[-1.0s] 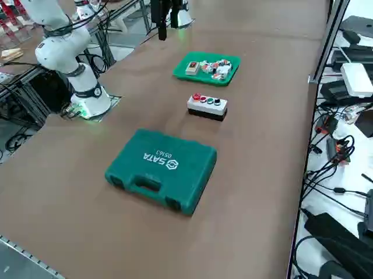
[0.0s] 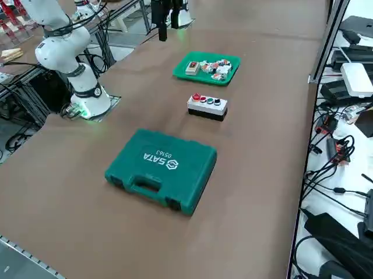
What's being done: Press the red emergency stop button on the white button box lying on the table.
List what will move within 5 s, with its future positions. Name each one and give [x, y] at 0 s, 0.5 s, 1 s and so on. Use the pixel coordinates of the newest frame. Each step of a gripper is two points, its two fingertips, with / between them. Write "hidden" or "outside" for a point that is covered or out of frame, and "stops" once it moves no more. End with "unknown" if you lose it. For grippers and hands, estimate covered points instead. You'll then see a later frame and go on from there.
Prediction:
gripper: [163, 41]/[175, 29] [164, 46]/[176, 34] [168, 45]/[170, 43] [166, 47]/[167, 47] [177, 65]/[177, 65] [189, 80]/[189, 80] [198, 89]/[198, 88] [201, 94]/[201, 94] [198, 94]/[199, 94] stops

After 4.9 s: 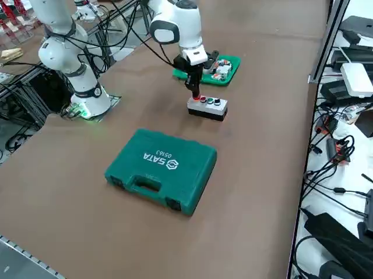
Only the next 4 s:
gripper: [196, 95]/[196, 95] [196, 96]/[196, 95] [196, 97]/[196, 96] [196, 96]/[196, 96] [196, 91]/[196, 91] [190, 63]/[191, 62] [174, 57]/[185, 48] [157, 43]/[173, 32] [163, 34]/[178, 23]

